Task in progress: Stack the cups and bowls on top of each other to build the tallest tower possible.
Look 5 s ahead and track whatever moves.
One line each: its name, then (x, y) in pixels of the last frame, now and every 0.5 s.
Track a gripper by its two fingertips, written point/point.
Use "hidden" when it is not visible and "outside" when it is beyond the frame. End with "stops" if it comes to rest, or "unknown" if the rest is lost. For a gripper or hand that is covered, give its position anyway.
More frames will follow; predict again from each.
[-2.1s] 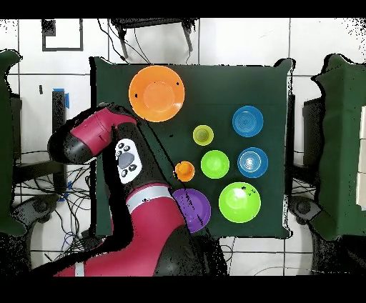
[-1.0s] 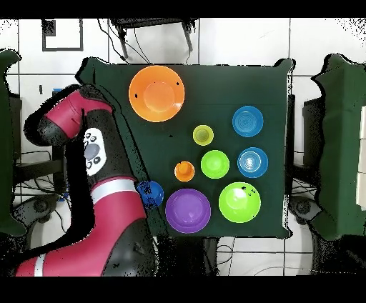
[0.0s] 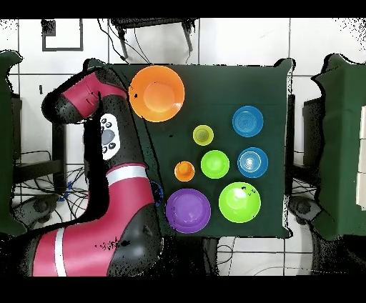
gripper: (98, 82)/(109, 82) (104, 82)/(115, 82) (113, 77)/(124, 78) (116, 73)/(127, 74) (117, 73)/(128, 73) (123, 77)/(133, 75) (130, 83)/(139, 80) (133, 93)/(140, 90) (138, 101)/(145, 98) (137, 103)/(144, 100) (135, 102)/(143, 100)

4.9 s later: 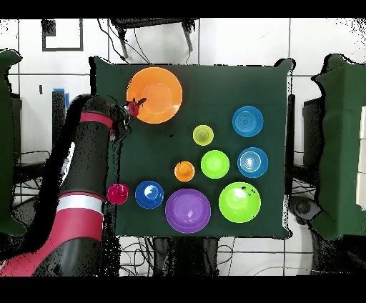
gripper: (135, 102)/(143, 100) (133, 103)/(141, 100) (129, 100)/(137, 98) (127, 96)/(136, 94) (119, 91)/(128, 88) (110, 84)/(118, 80) (100, 79)/(106, 74) (93, 76)/(99, 71) (100, 74)/(105, 68) (106, 70)/(112, 65) (116, 65)/(122, 60)

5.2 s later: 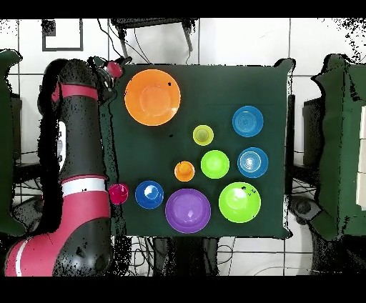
gripper: (120, 65)/(126, 59) (126, 63)/(132, 57) (124, 63)/(130, 58) (126, 67)/(133, 61) (130, 73)/(137, 68) (141, 87)/(148, 82) (143, 98)/(151, 93) (135, 99)/(142, 95) (125, 102)/(133, 97) stops

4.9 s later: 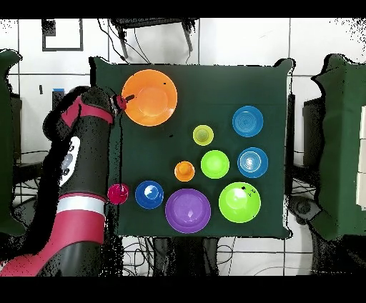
gripper: (123, 102)/(131, 97) (122, 102)/(130, 97) (121, 102)/(129, 98) (117, 97)/(125, 92) (112, 89)/(120, 84) (118, 86)/(124, 81) (124, 96)/(130, 92) (122, 102)/(130, 99) (120, 104)/(128, 102) (120, 106)/(128, 104) (121, 107)/(129, 105)

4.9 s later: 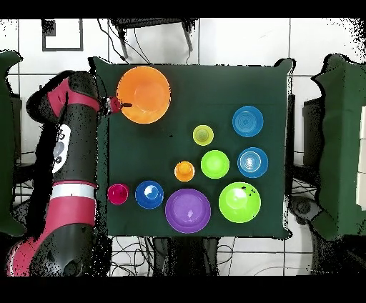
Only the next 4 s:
large orange bowl: (144, 95) (144, 94) (145, 94) (138, 107) (136, 110) stops
gripper: (121, 107)/(129, 105) (121, 107)/(129, 105) (122, 106)/(130, 105) (118, 91)/(126, 88) (119, 69)/(128, 67) (132, 70)/(142, 68) (136, 78)/(145, 77) (134, 83)/(144, 82) (134, 88)/(143, 87)

